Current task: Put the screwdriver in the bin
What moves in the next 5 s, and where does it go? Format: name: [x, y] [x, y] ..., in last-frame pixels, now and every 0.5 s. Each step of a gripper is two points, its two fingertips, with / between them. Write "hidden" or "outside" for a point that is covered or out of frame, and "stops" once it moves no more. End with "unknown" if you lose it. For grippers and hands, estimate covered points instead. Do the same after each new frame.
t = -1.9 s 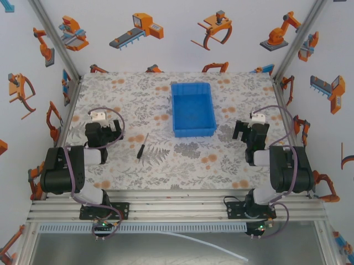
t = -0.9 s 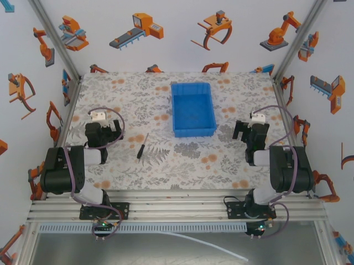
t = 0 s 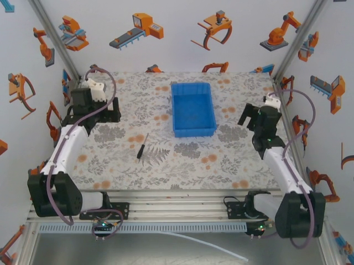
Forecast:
black-handled screwdriver: [142, 148] [142, 148] [142, 148] [142, 148] [142, 148] [143, 147] [144, 135] [156, 108] [172, 103] [185, 112] [192, 118]
left gripper: [103, 100]/[116, 98] [132, 124]/[144, 124] [137, 131]/[147, 132] [139, 138]/[148, 139] [141, 142]/[148, 143] [141, 144]/[146, 145] [143, 133]/[147, 134] [154, 106]/[158, 107] [171, 102]/[175, 103] [183, 110]/[187, 112] [191, 116]/[195, 118]
right gripper: [240, 124]/[250, 129] [228, 147]/[240, 151] [230, 147]/[240, 152] [234, 151]/[245, 156] [235, 153]/[246, 158] [234, 152]/[246, 157] [234, 152]/[245, 157] [232, 151]/[243, 155] [232, 151]/[243, 155] [232, 153]/[244, 157] [233, 154]/[244, 158]

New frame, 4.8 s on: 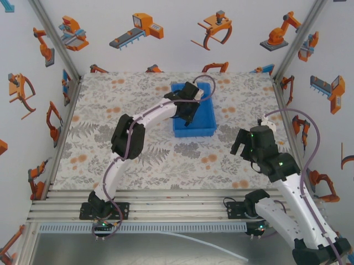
left gripper: [190, 115]/[194, 117] [191, 118]/[195, 120] [191, 114]/[197, 117] [194, 103]/[204, 106] [182, 94]/[192, 98] [140, 100]/[152, 100] [106, 109]/[117, 106] [101, 123]/[112, 120] [103, 124]/[113, 120] [106, 124]/[117, 121] [106, 124]/[117, 121]
right gripper: [233, 153]/[244, 158] [233, 155]/[244, 159] [233, 155]/[244, 159] [233, 155]/[244, 159] [235, 151]/[246, 156] [238, 143]/[249, 147] [241, 137]/[252, 141] [241, 140]/[251, 145] [239, 139]/[248, 143] [237, 138]/[246, 142] [236, 138]/[245, 142]

